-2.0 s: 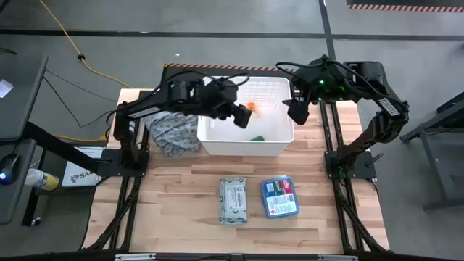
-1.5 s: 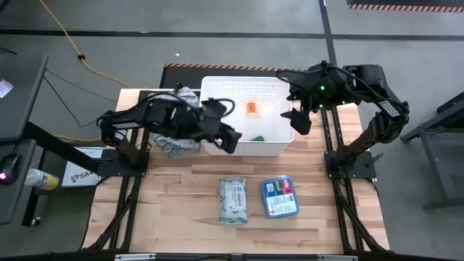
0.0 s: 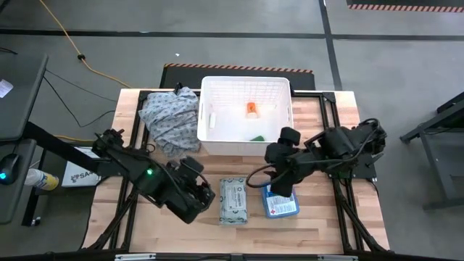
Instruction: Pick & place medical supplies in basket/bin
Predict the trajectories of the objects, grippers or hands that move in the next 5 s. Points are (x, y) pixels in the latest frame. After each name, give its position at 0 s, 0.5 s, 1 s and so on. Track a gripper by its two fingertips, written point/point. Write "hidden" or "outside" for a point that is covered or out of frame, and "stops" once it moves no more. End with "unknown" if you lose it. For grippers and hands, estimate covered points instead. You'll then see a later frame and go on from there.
robot's left gripper: (197, 176)/(210, 186) (198, 187)/(211, 195) (205, 188)/(218, 197) (205, 186)/(220, 198) (209, 188)/(224, 199) (209, 191)/(225, 199) (214, 193)/(230, 199) (213, 193)/(229, 199) (213, 195)/(229, 200) (217, 198)/(232, 203) (219, 199)/(231, 203)

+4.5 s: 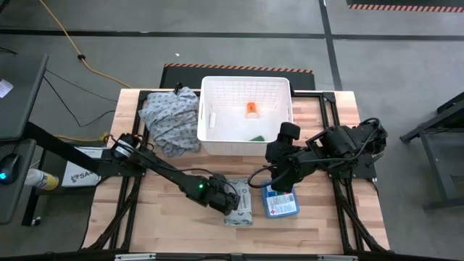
grey patterned wipes pack: (238, 202) (238, 203) (237, 203) (237, 204) (234, 202) (233, 194) (232, 178) (224, 149) (224, 110) (226, 96) (228, 94)
robot's left gripper: (217, 198)/(232, 203) (219, 199)/(231, 203) (223, 199)/(228, 200) (225, 198)/(226, 198) (224, 195)/(225, 196) (224, 187)/(225, 187) (224, 172)/(225, 172) (219, 146)/(220, 147) (218, 105)/(219, 105) (224, 88)/(225, 88) (228, 83)/(229, 83)
robot's right gripper: (264, 166)/(267, 148) (264, 166)/(267, 148) (264, 166)/(267, 148) (264, 166)/(267, 148) (264, 166)/(267, 148) (265, 165)/(267, 148) (265, 159)/(269, 141) stops

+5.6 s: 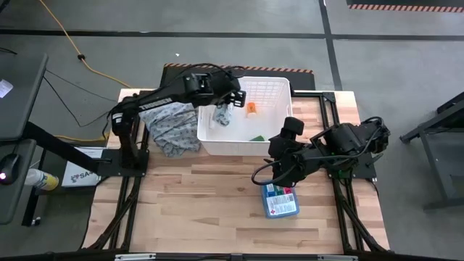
grey patterned wipes pack: (227, 104) (231, 112) (229, 117) (228, 119) (228, 121) (228, 123) (228, 123) (223, 123) stops
robot's left gripper: (229, 93)/(230, 93) (233, 102)/(234, 102) (232, 108)/(233, 108) (230, 110)/(231, 110) (230, 111)/(231, 111) (230, 115)/(231, 116) (229, 115)/(232, 115) (228, 114)/(236, 116) (233, 109)/(244, 112) (235, 99)/(245, 101) (233, 95)/(242, 97)
robot's right gripper: (265, 159)/(269, 141) (265, 160)/(269, 142) (266, 161)/(269, 144) (266, 162)/(269, 144) (266, 162)/(269, 144) (266, 162)/(269, 144) (266, 162)/(269, 144) (266, 162)/(269, 144) (266, 162)/(269, 144) (267, 168)/(270, 150) (272, 181)/(275, 164)

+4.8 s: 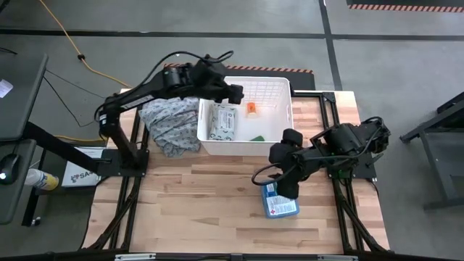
robot's left gripper: (235, 94)/(244, 96) (232, 101)/(240, 105) (238, 120)/(244, 127) (235, 145)/(240, 155) (227, 164)/(231, 177) (226, 177)/(231, 190) (225, 184)/(231, 197) (225, 192)/(232, 205) (223, 199)/(231, 211) (223, 203)/(231, 214) (216, 186)/(224, 197)
robot's right gripper: (269, 176)/(272, 159) (284, 186)/(288, 171) (297, 192)/(302, 178) (305, 195)/(313, 182) (310, 200)/(319, 188) (309, 204)/(319, 192) (305, 209)/(315, 197) (301, 214)/(311, 203) (302, 219)/(313, 208) (310, 229)/(320, 219) (314, 240)/(325, 231)

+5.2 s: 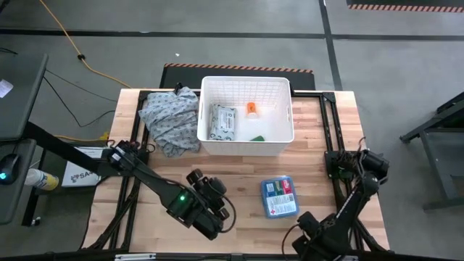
robot's left gripper: (216, 183)/(224, 195) (213, 183)/(220, 194) (225, 189)/(231, 200) (235, 192)/(240, 203) (233, 192)/(238, 202) (233, 192)/(238, 203) (232, 193)/(237, 204) (232, 193)/(237, 204) (232, 193)/(237, 204) (232, 193)/(237, 204) (240, 203)/(243, 214)
robot's right gripper: (310, 239)/(322, 230) (312, 239)/(324, 231) (317, 228)/(331, 222) (322, 222)/(336, 216) (314, 216)/(328, 211) (309, 209)/(322, 203) (292, 207)/(304, 199) (292, 208)/(304, 199) (292, 208)/(304, 199) (288, 211)/(304, 199) (292, 216)/(306, 202)

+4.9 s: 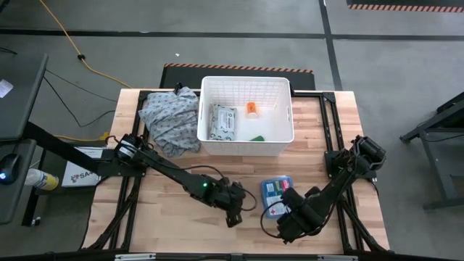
robot's left gripper: (238, 200)/(241, 211) (246, 207)/(249, 219) (250, 197)/(253, 208) (255, 208)/(258, 217) (254, 206)/(257, 216) (254, 206)/(256, 216) (254, 205)/(256, 215) (254, 204)/(257, 214) (254, 204)/(257, 214) (255, 200)/(258, 210) (257, 196)/(261, 205)
robot's right gripper: (292, 214)/(306, 201) (292, 219)/(306, 206) (293, 218)/(308, 205) (294, 218)/(309, 205) (290, 216)/(304, 204) (288, 215)/(302, 202) (291, 212)/(304, 202) (301, 207)/(311, 200) (303, 209)/(312, 203) (307, 211)/(316, 206) (306, 203)/(315, 198)

